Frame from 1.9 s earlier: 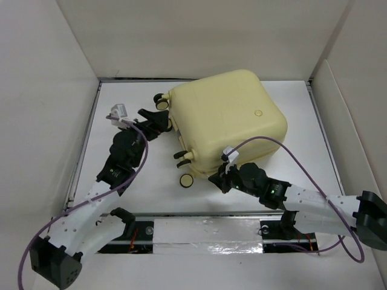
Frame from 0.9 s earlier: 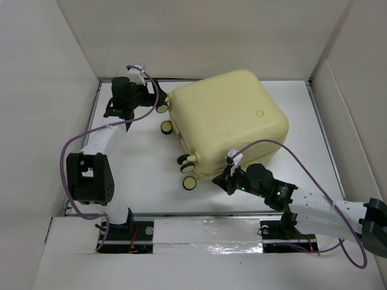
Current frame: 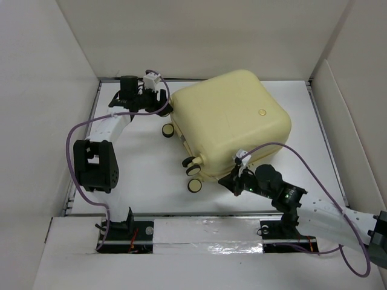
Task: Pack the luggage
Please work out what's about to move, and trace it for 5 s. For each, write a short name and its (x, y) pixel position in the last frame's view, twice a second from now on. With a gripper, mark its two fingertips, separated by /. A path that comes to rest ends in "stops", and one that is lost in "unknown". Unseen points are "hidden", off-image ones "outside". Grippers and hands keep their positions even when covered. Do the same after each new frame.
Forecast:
pale yellow wheeled suitcase: (228, 125) (218, 123) (207, 119) (204, 118) (204, 118) (205, 117) (207, 115) (211, 114) (216, 114) (219, 118) (222, 119)
robot's left gripper: (163, 105)/(173, 109) (162, 113)/(175, 115) (174, 152)/(180, 153) (182, 143)/(194, 146) (202, 162)/(217, 171) (209, 161)/(218, 166) (219, 159)/(227, 163) (223, 155)/(232, 158) (231, 154)/(246, 161) (152, 128)/(173, 125) (152, 130)/(169, 133)
robot's right gripper: (217, 181)/(217, 181) (228, 174)/(228, 174) (232, 164)/(232, 164) (229, 167)/(231, 165) (225, 167)/(230, 163) (222, 167)/(222, 167) (218, 168)/(218, 168) (218, 164)/(218, 164) (227, 166)/(227, 166) (234, 170)/(234, 170) (232, 172)/(232, 172)

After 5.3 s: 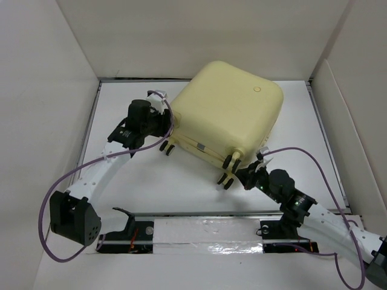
pale yellow wheeled suitcase: (224, 118) (212, 118) (205, 117) (208, 115) (210, 113) (208, 113) (208, 114) (219, 117) (230, 114) stops
robot's left gripper: (161, 124)/(172, 127) (160, 140)/(170, 141) (163, 156)/(172, 155) (169, 151)/(176, 149) (169, 148)/(175, 146) (176, 153)/(181, 151) (169, 147)/(175, 145) (206, 165)/(213, 164) (222, 155)/(230, 153) (217, 148)/(225, 146) (191, 148)/(193, 148)
robot's right gripper: (233, 172)/(233, 172) (239, 164)/(239, 164) (240, 158)/(240, 158) (236, 164)/(236, 164) (216, 154)/(216, 154) (179, 161)/(179, 161) (167, 155)/(167, 155) (218, 164)/(218, 164) (218, 165)/(218, 165) (201, 164)/(206, 162) (215, 168)/(216, 168)

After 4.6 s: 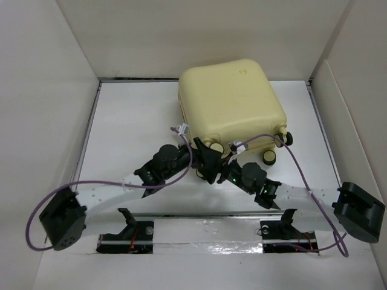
pale yellow wheeled suitcase: (232, 114) (232, 113) (232, 113) (232, 112) (232, 112) (232, 111) (232, 111) (232, 111) (234, 110) (236, 108) (237, 106)
robot's left gripper: (210, 152)/(221, 152) (194, 160)/(196, 160) (202, 160)/(205, 161) (204, 162)/(209, 164) (202, 159)/(207, 161) (196, 155)/(205, 157) (198, 156)/(206, 158) (200, 154)/(208, 157) (209, 156)/(212, 157) (225, 154)/(228, 155) (223, 149)/(228, 149)
robot's right gripper: (199, 167)/(207, 162) (219, 168)/(219, 168) (212, 168)/(218, 165) (208, 162)/(216, 159) (209, 157)/(213, 155) (211, 157)/(213, 156) (207, 158)/(212, 156) (207, 156)/(208, 155) (209, 158)/(209, 158) (216, 156)/(216, 156) (207, 150)/(207, 150)

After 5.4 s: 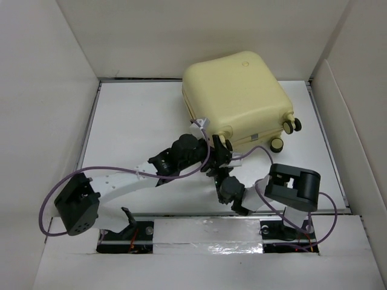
robot's left gripper: (218, 149)/(233, 152) (189, 127)/(192, 127) (198, 153)/(205, 154) (211, 152)/(219, 155) (210, 149)/(218, 151) (211, 148)/(219, 150) (218, 154)/(226, 156) (222, 152)/(230, 155) (215, 152)/(224, 154) (220, 148)/(227, 150) (214, 151)/(224, 153)
robot's right gripper: (202, 153)/(215, 153) (198, 172)/(198, 172) (216, 151)/(236, 147) (215, 146)/(232, 139) (212, 142)/(222, 137) stops

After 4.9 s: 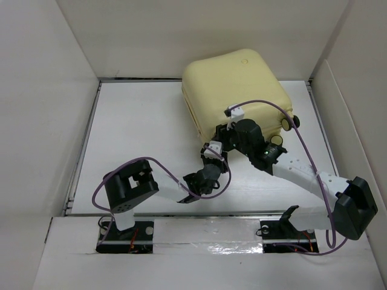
pale yellow wheeled suitcase: (237, 103) (237, 103) (236, 103) (235, 104) (234, 109) (234, 111) (234, 111) (234, 110) (232, 108) stops
robot's left gripper: (216, 150)/(226, 152) (210, 150)/(220, 152) (213, 148)/(218, 149) (201, 142)/(203, 142) (203, 147)/(205, 147) (216, 163)/(222, 167) (222, 165)/(228, 169) (229, 165)/(234, 168) (224, 154)/(230, 156) (223, 148)/(230, 150) (230, 148)/(236, 150)
robot's right gripper: (211, 139)/(221, 135) (211, 140)/(220, 136) (209, 139)/(219, 135) (210, 142)/(220, 138) (218, 149)/(227, 144) (239, 158)/(253, 149) (234, 171)/(237, 169) (226, 163)/(232, 161) (229, 155)/(231, 154) (217, 162)/(224, 161) (216, 159)/(226, 157)

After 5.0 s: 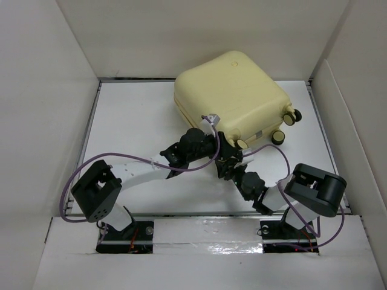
robot's left gripper: (230, 148)/(236, 150) (231, 147)/(237, 149) (231, 145)/(237, 147) (237, 149)/(244, 150) (232, 151)/(240, 153) (218, 152)/(226, 155) (226, 148)/(232, 149) (218, 148)/(227, 149) (196, 131)/(204, 132) (186, 158)/(192, 159) (197, 146)/(204, 148)
robot's right gripper: (216, 159)/(226, 157) (221, 156)/(231, 153) (226, 152)/(227, 151) (224, 152)/(224, 152) (218, 152)/(218, 152) (222, 156)/(222, 156) (217, 157)/(217, 157) (203, 153)/(203, 153) (187, 169)/(199, 162) (204, 152)/(211, 149) (209, 148)/(227, 140)

